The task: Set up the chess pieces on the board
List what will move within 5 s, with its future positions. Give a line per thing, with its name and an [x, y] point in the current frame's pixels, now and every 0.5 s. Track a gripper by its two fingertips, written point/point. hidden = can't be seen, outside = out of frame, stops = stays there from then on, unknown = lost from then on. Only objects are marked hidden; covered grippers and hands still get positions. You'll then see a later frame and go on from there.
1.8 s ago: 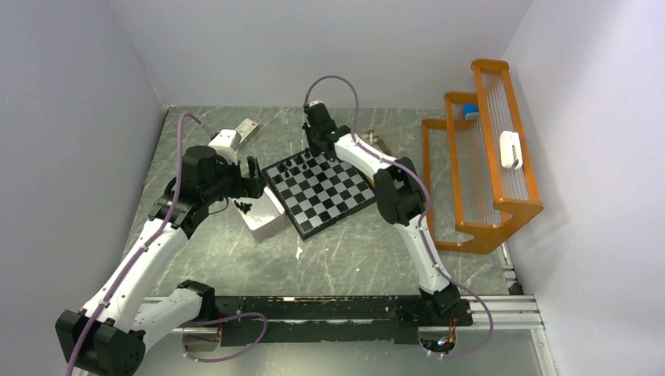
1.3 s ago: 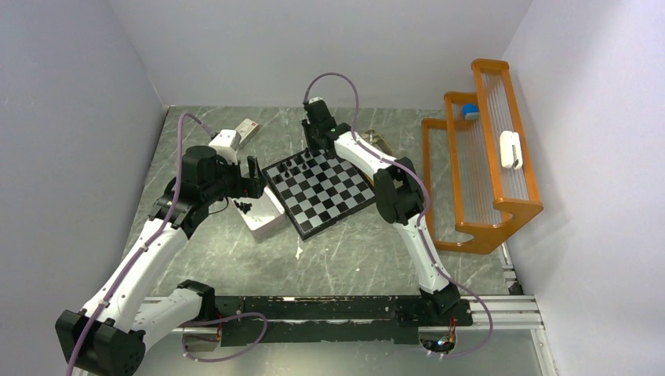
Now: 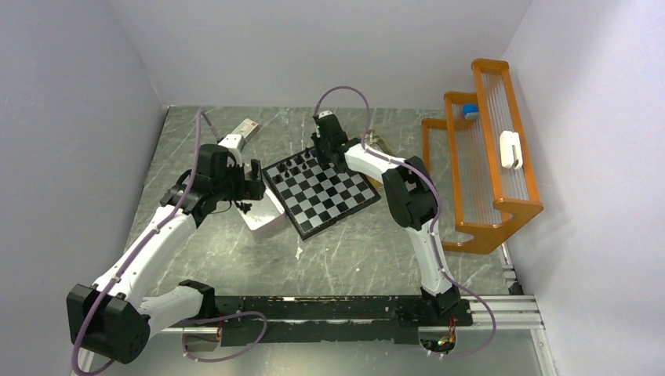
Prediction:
robot's left gripper: [235, 185]/[265, 187] [234, 185]/[264, 187] [234, 184]/[263, 186] [238, 190]/[265, 191] [245, 186]/[259, 186] [242, 180]/[252, 180] [231, 183]/[241, 183] [231, 185]/[240, 186] [235, 188]/[244, 189] [237, 187]/[247, 187] [234, 183]/[242, 187]
robot's right gripper: [318, 158]/[323, 156] [317, 155]/[321, 154] [316, 154]/[320, 153] [317, 148]/[327, 145] [320, 150]/[346, 144] [324, 162]/[347, 154] stops

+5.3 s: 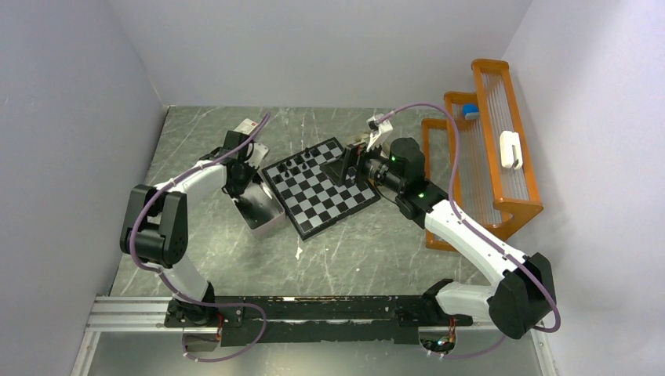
black chess pawn: [241, 205] [241, 205] [241, 205] [241, 205] [241, 205] [243, 201] [249, 187] hidden [312, 193] stops
robot's left gripper: [234, 184]/[240, 188] [236, 186]/[243, 191] [236, 187]/[241, 192] [235, 190]/[240, 195] [235, 192]/[237, 194] [243, 193]/[245, 194] [259, 177]/[260, 178] [303, 181]/[304, 182] [312, 190]/[313, 192] [305, 179]/[320, 201] [269, 143]/[294, 157]
robot's right gripper: [321, 166]/[343, 157] [321, 166]/[343, 157] [321, 165]/[343, 156] [322, 166]/[344, 157] [322, 166]/[344, 157] [323, 166]/[345, 157] [331, 160]/[357, 155] [356, 148]/[385, 148] [363, 149]/[392, 150] [359, 152]/[388, 151] [344, 161]/[367, 157]

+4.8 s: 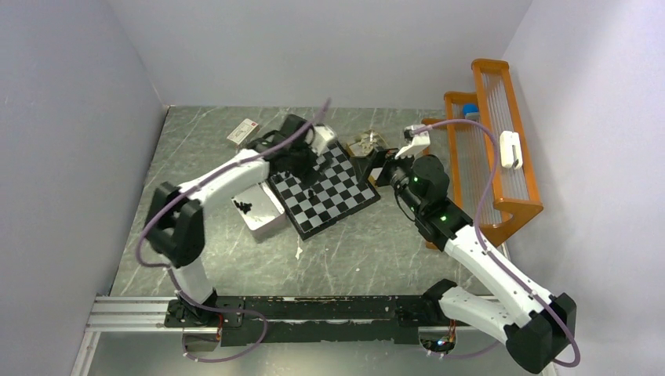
black chess pawn: [312, 193] [312, 193] [312, 193] [312, 193] [312, 192] [312, 191] hidden hidden hidden [325, 151] [325, 151]
robot's left gripper: [298, 159]/[317, 179] [243, 162]/[270, 169] [231, 188]/[257, 187] [227, 186]/[254, 185] [228, 187]/[255, 186] [234, 190]/[259, 189] stops
robot's right gripper: [352, 157]/[378, 154] [334, 175]/[346, 171] [308, 186]/[316, 179] [303, 194]/[309, 184] [308, 193]/[310, 190] [311, 178]/[311, 178] [321, 136]/[322, 136] [322, 140]/[323, 140] [323, 142]/[324, 141] stops

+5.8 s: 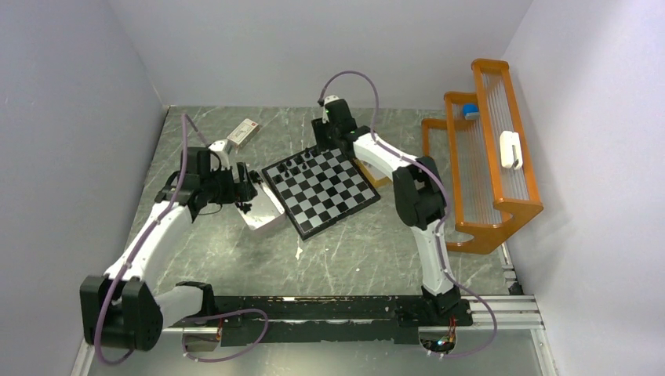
robot's left gripper: [233, 194]/[256, 192] [233, 186]/[249, 185] [236, 198]/[248, 199] [242, 203]/[250, 204] [245, 205]/[249, 206] [248, 205]/[252, 205] [251, 203]/[252, 203] [249, 200]/[254, 201] [249, 202]/[253, 203] [246, 203]/[253, 204] [246, 208]/[251, 209]
robot's right gripper: [318, 144]/[332, 140] [321, 143]/[340, 139] [327, 147]/[346, 142] [324, 150]/[341, 145] [323, 151]/[341, 146] [323, 152]/[341, 147] [322, 153]/[338, 148] [317, 158]/[333, 155] stops

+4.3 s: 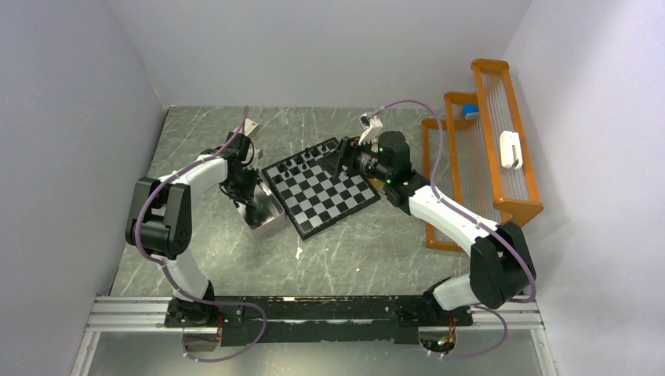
black chess piece: [246, 209] [246, 209] [246, 209] [246, 209] [246, 209] [251, 211] [257, 198] [272, 185] [289, 174] [295, 169] [297, 170]
robot's left gripper: [247, 203]/[253, 204] [246, 206]/[251, 206] [247, 208]/[250, 209] [249, 206]/[253, 206] [248, 208]/[256, 209] [252, 213]/[255, 213] [258, 198]/[261, 198] [271, 181]/[274, 183] [290, 176]/[292, 175] [294, 169]/[295, 168] [294, 170]/[296, 169]
robot's right gripper: [318, 161]/[333, 157] [318, 161]/[333, 157] [318, 161]/[333, 157] [318, 161]/[333, 157] [318, 161]/[333, 157] [318, 161]/[333, 157] [316, 162]/[331, 160] [302, 172]/[311, 170] [299, 185]/[310, 177] [292, 179]/[303, 169] [293, 176]/[300, 171]

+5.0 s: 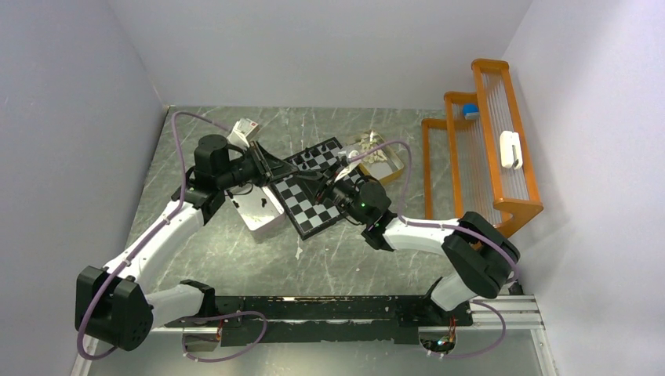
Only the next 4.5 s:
black chess piece: [297, 170] [297, 170] [297, 172] [295, 173] [292, 173] [303, 177] [310, 179] [310, 179] [308, 176] [302, 167]
robot's left gripper: [294, 170]/[296, 169] [294, 170]/[295, 168] [293, 173]/[297, 169] [289, 179]/[295, 174] [287, 174]/[296, 172] [301, 181]/[306, 178] [303, 183]/[307, 179] [305, 179]/[308, 175] [307, 177]/[308, 177] [305, 157]/[306, 157]
robot's right gripper: [293, 176]/[299, 171] [295, 173]/[295, 173] [296, 174]/[296, 174] [310, 175]/[310, 174] [320, 178]/[320, 178] [320, 182]/[320, 182] [317, 183]/[318, 183] [315, 187]/[315, 187] [314, 188]/[315, 188] [327, 190]/[328, 190]

